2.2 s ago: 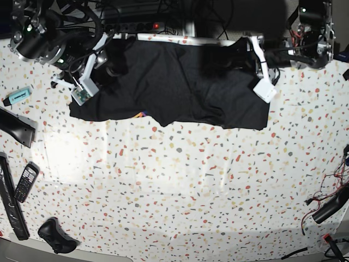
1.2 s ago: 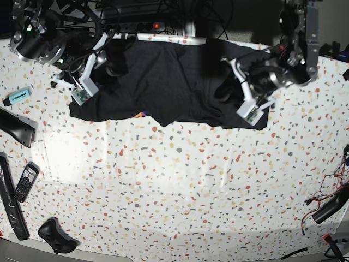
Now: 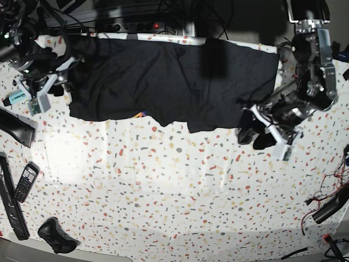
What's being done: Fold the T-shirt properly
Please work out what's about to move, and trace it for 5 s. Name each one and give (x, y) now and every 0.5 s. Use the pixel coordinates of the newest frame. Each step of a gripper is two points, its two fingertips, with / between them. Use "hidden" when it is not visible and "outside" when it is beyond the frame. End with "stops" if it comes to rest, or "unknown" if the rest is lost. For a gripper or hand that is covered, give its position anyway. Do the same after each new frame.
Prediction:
black T-shirt with colorful line print: (171, 82) (171, 82) (171, 82) (169, 83) (165, 86) (162, 91) (183, 91) (199, 91) stops
robot's left gripper: (252, 154)/(239, 149) (268, 131)/(256, 126) (269, 130)/(256, 126) (269, 130)/(256, 126) (275, 122)/(262, 117) (277, 119)/(265, 113) (277, 116)/(265, 111) (277, 116)/(265, 111) (277, 116)/(265, 111) (272, 117)/(260, 113) (235, 102)/(225, 98)
robot's right gripper: (75, 98)/(64, 103) (64, 103)/(56, 104) (72, 87)/(59, 88) (103, 80)/(92, 82) (80, 99)/(79, 99) (102, 123)/(100, 124) (191, 125)/(189, 127) (218, 126)/(215, 128) (230, 124)/(218, 134) (188, 125)/(176, 136) (91, 138)/(78, 144)

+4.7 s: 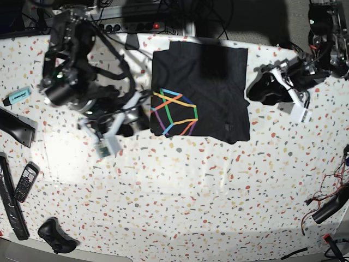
black T-shirt with colorful line print: (201, 91) (201, 91) (202, 90) (203, 90) (205, 90) (205, 90) (205, 90) (209, 92) (211, 98) (206, 104) (204, 104)
robot's left gripper: (261, 110)/(250, 105) (221, 94)/(211, 89) (208, 83)/(208, 83) (246, 86)/(245, 86) (269, 69)/(262, 66) (251, 66)/(251, 66) (236, 68)/(236, 68) (237, 72)/(237, 72) (251, 100)/(251, 100) (236, 123)/(236, 123) (249, 130)/(249, 130)
robot's right gripper: (148, 134)/(135, 142) (78, 138)/(65, 143) (78, 138)/(65, 143) (81, 139)/(68, 144) (83, 138)/(70, 144) (135, 137)/(135, 137) (156, 138)/(156, 138) (167, 116)/(167, 116) (167, 100)/(167, 100) (175, 72)/(175, 72) (164, 84)/(164, 84)

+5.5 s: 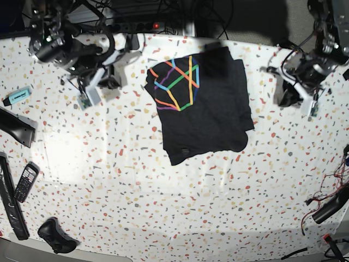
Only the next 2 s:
robot's left gripper: (279, 112)/(279, 112) (312, 53)/(312, 53) (307, 12)/(307, 12) outside outside
robot's right gripper: (121, 93)/(121, 93) (96, 48)/(96, 48) (104, 3)/(104, 3) outside (98, 0)/(98, 0)

